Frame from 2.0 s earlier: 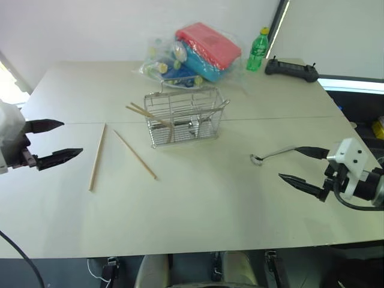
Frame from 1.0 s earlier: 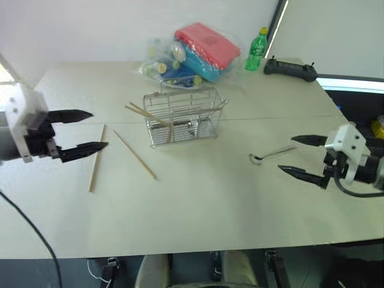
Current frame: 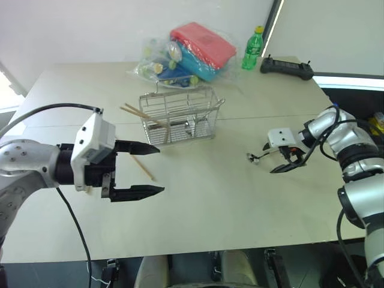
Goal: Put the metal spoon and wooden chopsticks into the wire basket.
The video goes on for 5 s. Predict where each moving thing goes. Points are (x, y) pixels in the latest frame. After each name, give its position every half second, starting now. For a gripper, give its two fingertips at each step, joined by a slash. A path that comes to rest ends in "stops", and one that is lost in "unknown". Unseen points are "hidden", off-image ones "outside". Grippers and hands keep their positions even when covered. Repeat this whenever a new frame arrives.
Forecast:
metal spoon: (267, 154) (266, 154) (265, 153) (264, 153) (245, 136) (230, 91) (223, 58) (215, 86) (205, 106) (200, 112) (200, 112)
left gripper: (160, 151)/(165, 188) (161, 149)/(166, 187) (161, 147)/(166, 185) (161, 145)/(167, 183) (154, 123)/(161, 159) (144, 99)/(155, 133) (145, 95)/(156, 129) (143, 87)/(155, 121) (140, 83)/(154, 116) (89, 84)/(111, 107) (73, 98)/(98, 111)
right gripper: (263, 149)/(270, 172) (260, 151)/(265, 167) (258, 152)/(260, 161) (256, 154)/(256, 157) (243, 133)/(243, 136) (232, 86)/(231, 90) (226, 49)/(224, 53) (217, 74)/(215, 77) (241, 70)/(225, 87) (255, 111)/(252, 144) (253, 124)/(250, 158)

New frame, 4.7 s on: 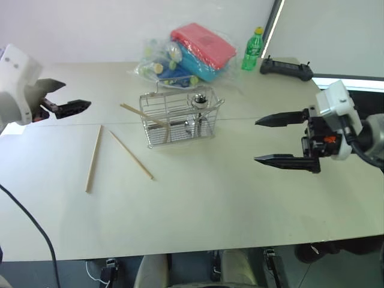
wooden chopstick: (94, 159) (96, 158) (98, 156) (98, 156) (92, 133) (79, 73) (100, 57) (131, 77) (162, 97) (169, 101) (169, 101)
left gripper: (66, 85)/(92, 103) (77, 107)/(102, 117) (89, 129)/(112, 130) (98, 133)/(112, 134) (94, 107)/(98, 108) (70, 40)/(74, 41) (84, 0)/(93, 0) (111, 0)/(128, 0) (139, 0)/(164, 0) (122, 37)/(149, 37) (106, 98)/(130, 99)
right gripper: (254, 124)/(254, 158) (252, 124)/(248, 157) (249, 125)/(242, 156) (250, 124)/(241, 155) (250, 125)/(242, 155) (251, 130)/(241, 158) (253, 130)/(242, 158) (257, 128)/(244, 154) (261, 126)/(246, 151) (258, 127)/(244, 152) (252, 130)/(239, 155)

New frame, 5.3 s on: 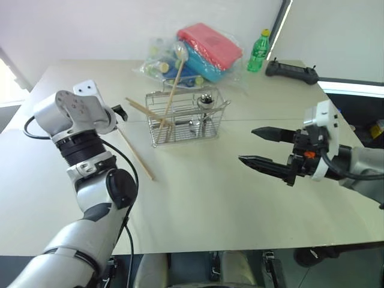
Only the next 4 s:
wooden chopstick: (135, 154) (140, 153) (136, 148) (114, 126) (109, 75) (140, 50) (167, 79) (153, 97) (146, 91)
left gripper: (104, 119)/(127, 120) (118, 134)/(135, 133) (117, 130)/(122, 129) (95, 103)/(99, 101) (89, 40)/(94, 39) (127, 11)/(132, 11) (155, 0)/(167, 0) (146, 0)/(175, 0) outside
right gripper: (251, 131)/(238, 157) (252, 132)/(237, 157) (254, 130)/(239, 154) (254, 130)/(239, 154) (256, 133)/(241, 156) (258, 137)/(242, 158) (261, 136)/(244, 156) (260, 133)/(244, 154) (272, 124)/(254, 145)

